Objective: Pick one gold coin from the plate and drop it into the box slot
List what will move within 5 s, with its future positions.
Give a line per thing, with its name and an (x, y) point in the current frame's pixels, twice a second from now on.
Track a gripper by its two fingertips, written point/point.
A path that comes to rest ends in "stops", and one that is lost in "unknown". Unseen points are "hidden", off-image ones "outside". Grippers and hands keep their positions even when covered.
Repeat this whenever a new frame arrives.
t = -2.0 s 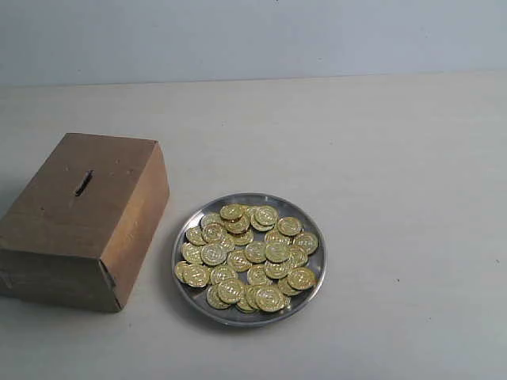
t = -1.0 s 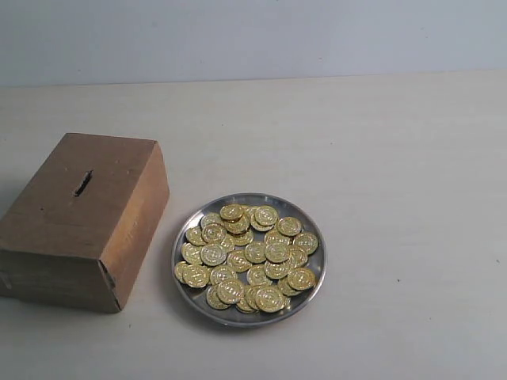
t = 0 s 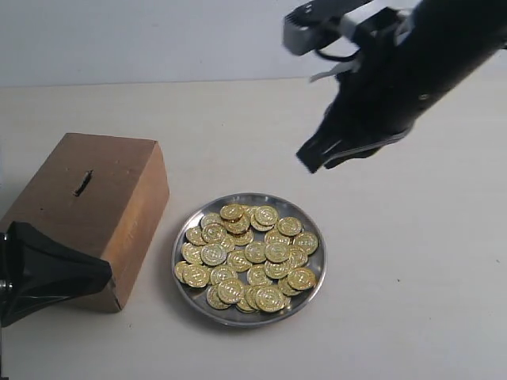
gold coin: (277, 252) (277, 252) (277, 252) (277, 252) (277, 252) (278, 252) (280, 253) (284, 253) (288, 253) (292, 253) (292, 255)
gold coin: (301, 278) (301, 278) (301, 278) (301, 278) (301, 278) (301, 278) (303, 279) (306, 284) (310, 290) (314, 295) (308, 364)
robot's left gripper: (115, 278)/(116, 278) (115, 278)/(115, 279) (114, 240)/(114, 241) (117, 244)/(117, 244) stops
robot's right gripper: (326, 165)/(327, 164) (257, 223)/(270, 212) (256, 256)/(288, 228) (262, 277)/(291, 250) (262, 271)/(291, 246) (261, 267)/(289, 245) (266, 269)/(291, 249) (273, 264)/(290, 251) (270, 268)/(299, 244) (279, 277)/(306, 255) (280, 278)/(305, 257)

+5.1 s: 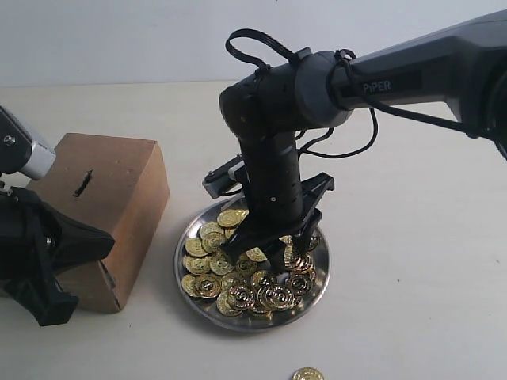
robot's right gripper: (280, 278)/(304, 258) (280, 278)/(304, 258) (281, 277)/(304, 257) (279, 272)/(302, 252) stops

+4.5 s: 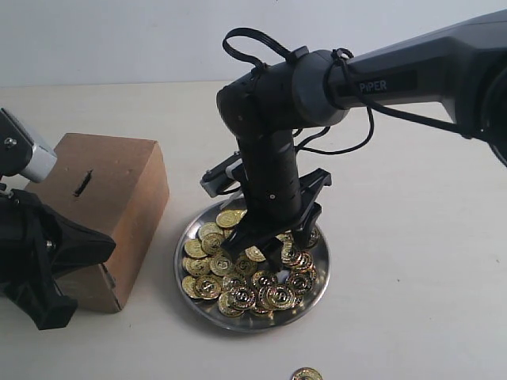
gold coin: (290, 253) (289, 252) (288, 251) (288, 251) (288, 251) (288, 251) (289, 250) (290, 250) (292, 248) (292, 247) (288, 240)
robot's right gripper: (275, 272)/(302, 249) (274, 272)/(301, 248) (270, 265)/(297, 242) (271, 264)/(298, 240) (272, 268)/(299, 244) (274, 267)/(300, 243) (275, 267)/(301, 243) (277, 265)/(301, 244) (278, 264)/(300, 244) (277, 264)/(300, 243) (274, 256)/(297, 236)

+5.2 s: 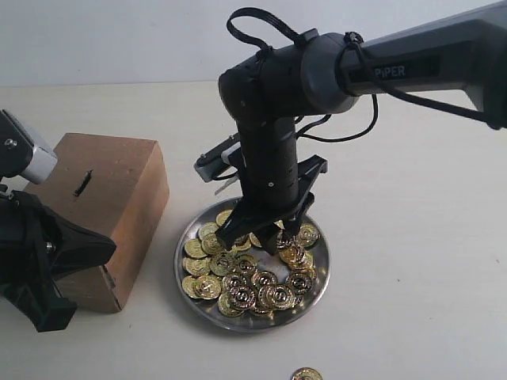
gold coin: (285, 238) (254, 232) (232, 226) (220, 223) (220, 225) (221, 227) (221, 229) (221, 231) hidden hidden hidden
robot's left gripper: (119, 250)/(120, 251) (119, 249)/(122, 254) (132, 204)/(131, 260) (155, 171)/(147, 225) (185, 190)/(172, 247) (210, 177)/(194, 235) (217, 196)/(195, 250) (235, 199)/(208, 252) (241, 219)/(217, 260) (245, 222)/(220, 263) (239, 231)/(231, 243)
robot's right gripper: (269, 254)/(292, 235) (232, 245)/(254, 224) (211, 238)/(227, 213) (210, 256)/(226, 227) (215, 259)/(228, 222) (216, 270)/(230, 232) (216, 270)/(230, 232) (217, 270)/(230, 232) (219, 275)/(231, 236) (219, 277)/(231, 238) (211, 277)/(223, 238)

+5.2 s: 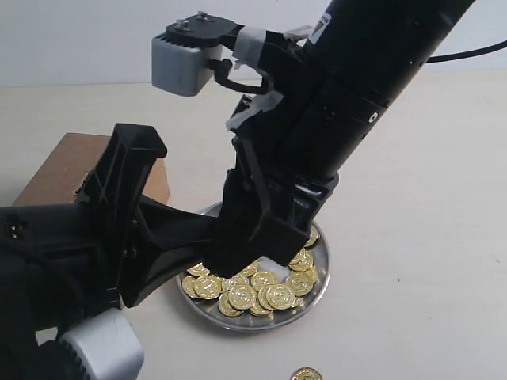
gold coin: hidden (189, 184) (55, 138) (72, 166) (78, 175) (79, 177) hidden hidden hidden hidden hidden
robot's left gripper: (236, 237)/(235, 239) (194, 186)/(194, 189) (62, 145)/(63, 145) (82, 174)/(83, 175) (86, 181)/(87, 181) (75, 182)/(104, 185) (62, 63)/(62, 63) outside outside outside outside
robot's right gripper: (211, 277)/(223, 238) (359, 146)/(371, 116) (497, 10)/(497, 10) (429, 162)/(429, 162) (426, 159)/(426, 159) (426, 159)/(426, 159) (406, 27)/(406, 27) (424, 140)/(424, 139) (423, 219)/(423, 219) (420, 250)/(420, 250) (419, 255)/(420, 254)

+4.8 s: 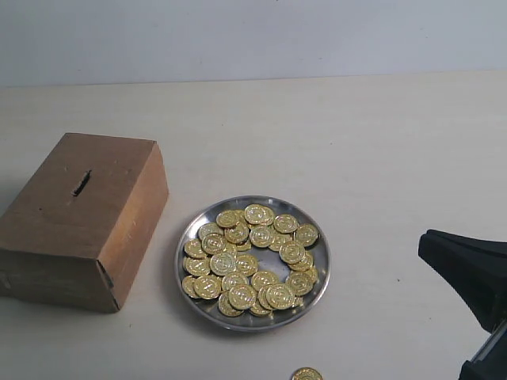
robot's right gripper: (419, 255)/(420, 254) (419, 255)/(420, 254) outside outside stops

